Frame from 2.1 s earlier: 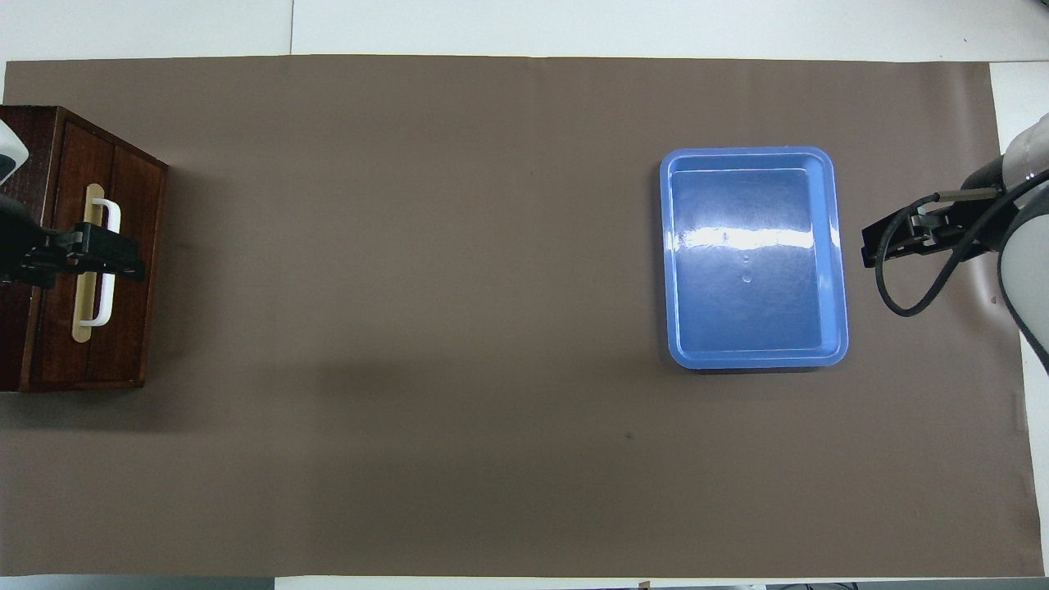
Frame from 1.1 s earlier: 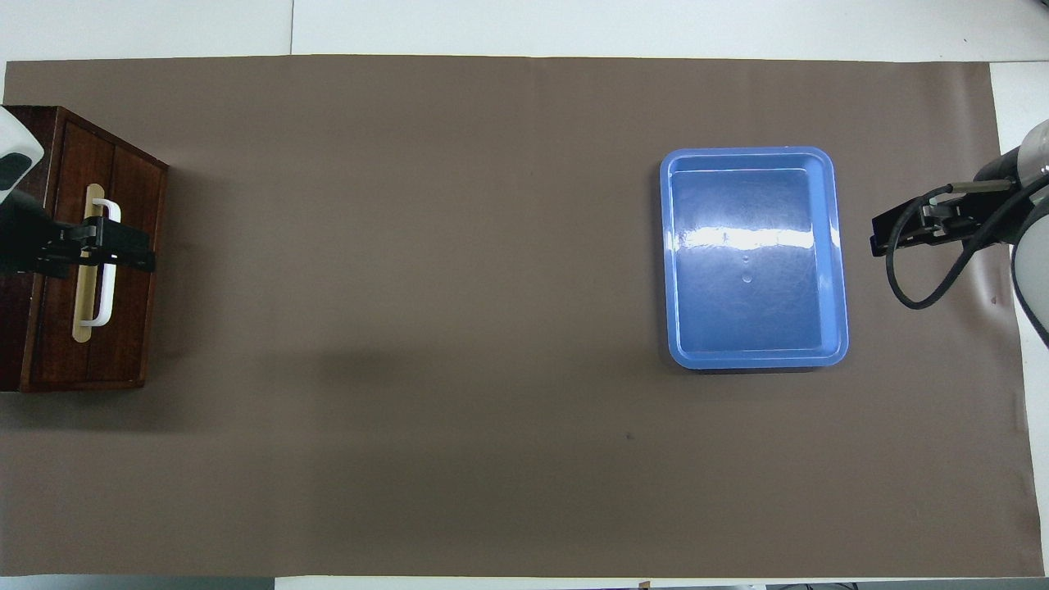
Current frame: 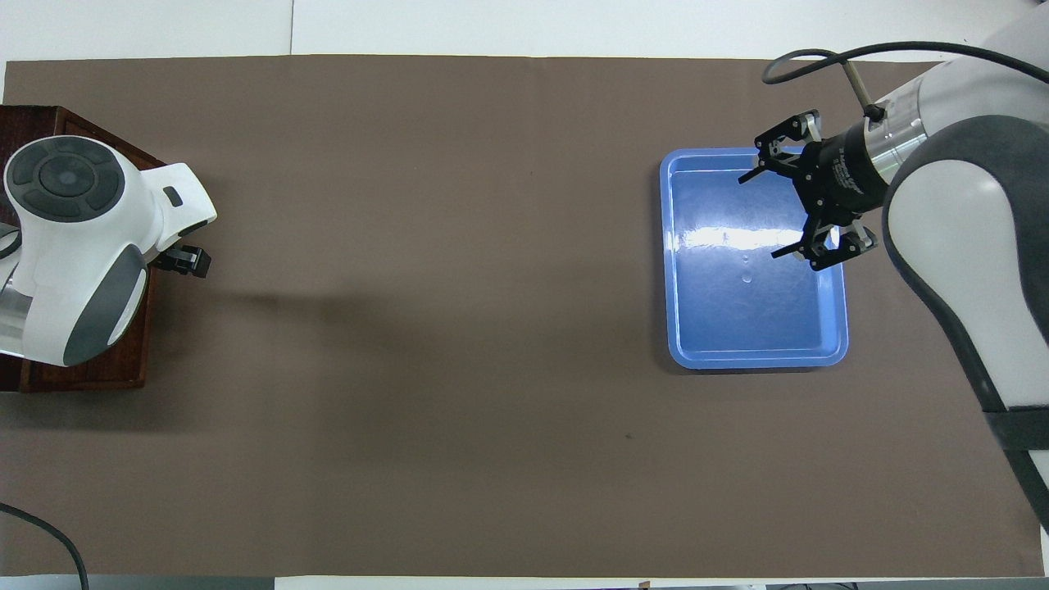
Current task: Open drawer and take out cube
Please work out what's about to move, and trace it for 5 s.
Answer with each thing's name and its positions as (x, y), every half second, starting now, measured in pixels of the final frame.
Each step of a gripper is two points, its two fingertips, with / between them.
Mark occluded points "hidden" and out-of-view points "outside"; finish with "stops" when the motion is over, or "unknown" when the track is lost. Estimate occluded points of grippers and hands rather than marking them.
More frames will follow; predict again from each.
wooden drawer with white handle: (72, 251) (72, 251) (76, 251) (107, 251) (122, 250) (129, 249) stops
robot's left gripper: (181, 263)/(104, 244) (170, 267)/(94, 251) (197, 260)/(123, 256) (261, 253)/(190, 255) (303, 249)/(236, 260) (311, 236)/(242, 254) (219, 183)/(150, 225) (88, 174)/(52, 244) (119, 202)/(109, 270) (123, 215)/(116, 281) (119, 215)/(115, 281)
robot's right gripper: (773, 248)/(743, 180) (697, 238)/(690, 169) (665, 243)/(662, 176) (619, 250)/(606, 185) (592, 232)/(577, 168) (567, 230)/(555, 166) (540, 209)/(529, 145) (532, 189)/(521, 128) (505, 208)/(493, 147) (507, 215)/(496, 155) (510, 219)/(501, 161)

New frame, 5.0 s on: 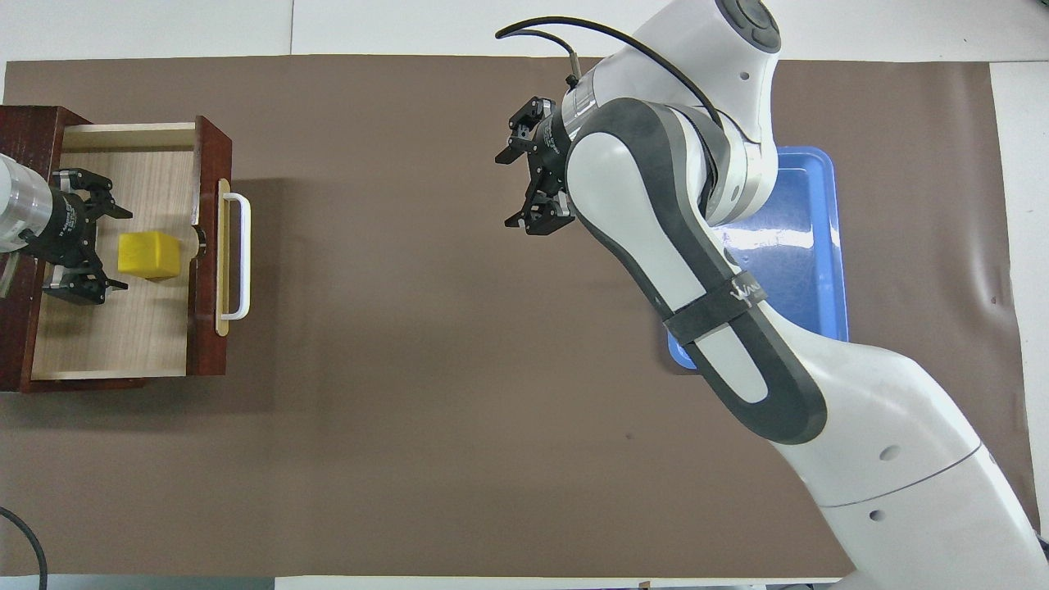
yellow cube: (149, 254) (149, 252) (143, 240) (158, 224) (243, 213) (333, 216) (408, 241) (435, 257) (441, 262) stops
robot's left gripper: (119, 215)/(116, 281) (126, 220)/(126, 271) (122, 220)/(123, 259) (112, 196)/(112, 239) (218, 191)/(225, 233) (309, 196)/(323, 237) (385, 224)/(400, 263) (414, 239)/(427, 278) stops
robot's right gripper: (511, 220)/(502, 161) (512, 218)/(504, 160) (509, 219)/(501, 161) (510, 219)/(502, 161) (512, 222)/(504, 164) (512, 222)/(504, 164) (512, 224)/(503, 166) (521, 245)/(511, 187) (532, 270)/(521, 210) (522, 280)/(513, 219) (510, 277)/(503, 215)

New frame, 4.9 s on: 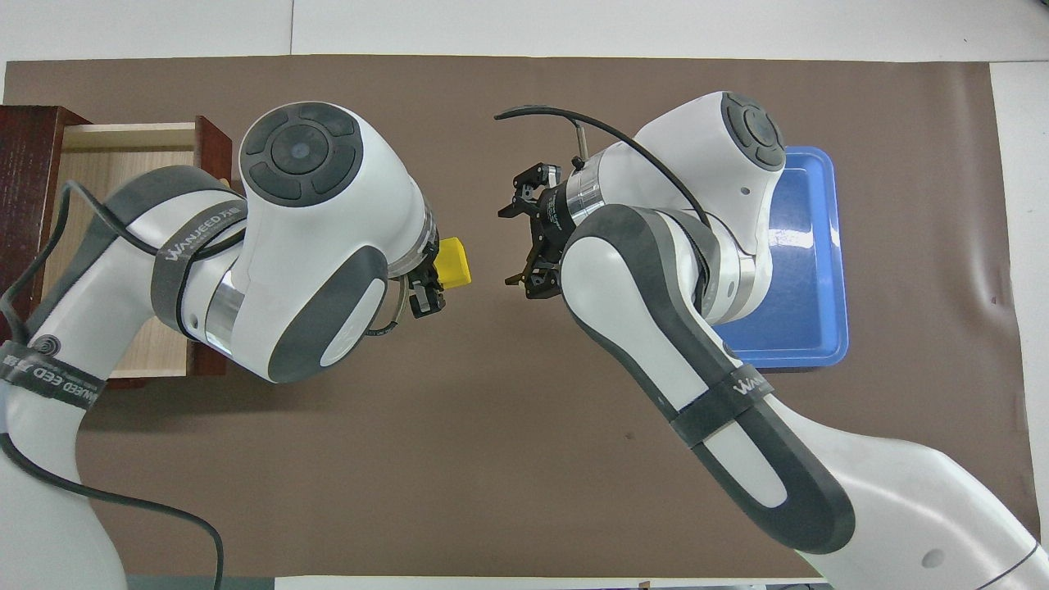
yellow cube: (441, 264) (441, 266) (442, 267) (443, 267) (444, 267) (444, 267) (445, 267) (448, 267) (449, 267) (501, 231) (648, 196)
robot's left gripper: (420, 245)/(432, 284) (419, 246)/(432, 285) (420, 248)/(432, 287) (421, 248)/(433, 287) (421, 248)/(433, 288) (422, 249)/(434, 288) (422, 249)/(434, 288) (422, 250)/(433, 289) (396, 227)/(414, 289) (275, 189)/(291, 256) (235, 215)/(242, 279)
robot's right gripper: (511, 277)/(504, 215) (509, 277)/(500, 214) (489, 284)/(478, 219) (470, 294)/(458, 228) (467, 295)/(456, 230) (457, 300)/(447, 235) (455, 292)/(447, 243) (453, 288)/(447, 248) (456, 287)/(449, 246) (499, 255)/(494, 215) (660, 204)/(660, 165)

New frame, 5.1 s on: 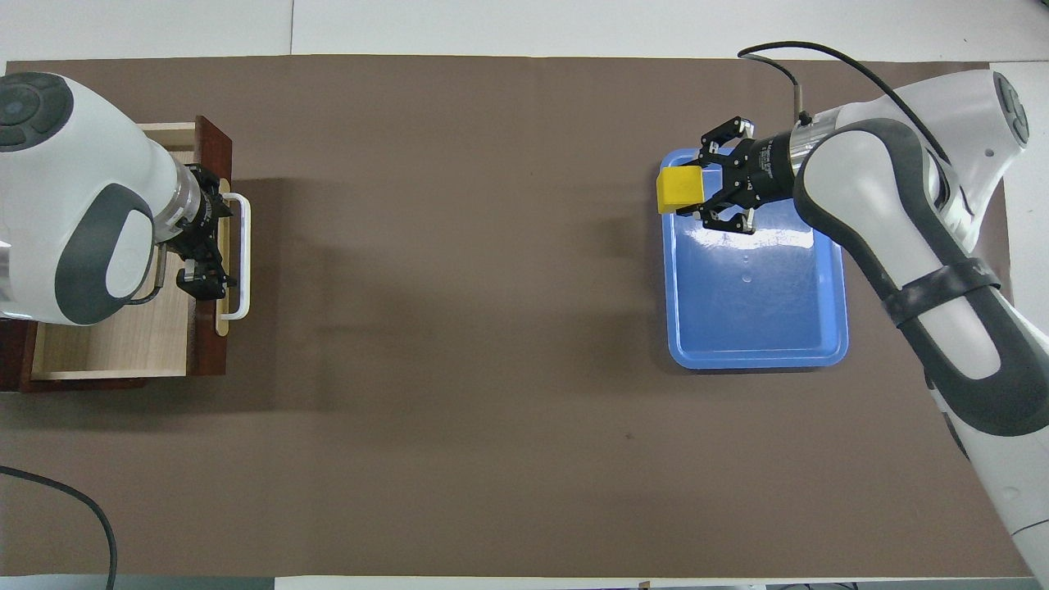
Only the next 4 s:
wooden drawer with white handle: (131, 249) (107, 247) (81, 248) (72, 249) stops
yellow cube: (680, 188) (744, 235) (759, 262) (756, 269) stops
robot's left gripper: (224, 214)/(228, 278) (168, 211)/(163, 277) (82, 218)/(71, 284) (77, 216)/(54, 283) (142, 233)/(76, 282) (137, 293)/(52, 307) (130, 296)/(45, 301) (121, 291)/(35, 295) (118, 284)/(32, 288)
robot's right gripper: (683, 210)/(683, 173) (743, 260)/(742, 226) (756, 281)/(754, 248) (754, 287)/(752, 254) (764, 289)/(757, 228) (837, 289)/(807, 219) (914, 308)/(843, 272) (976, 293)/(893, 297) (978, 276)/(891, 275)

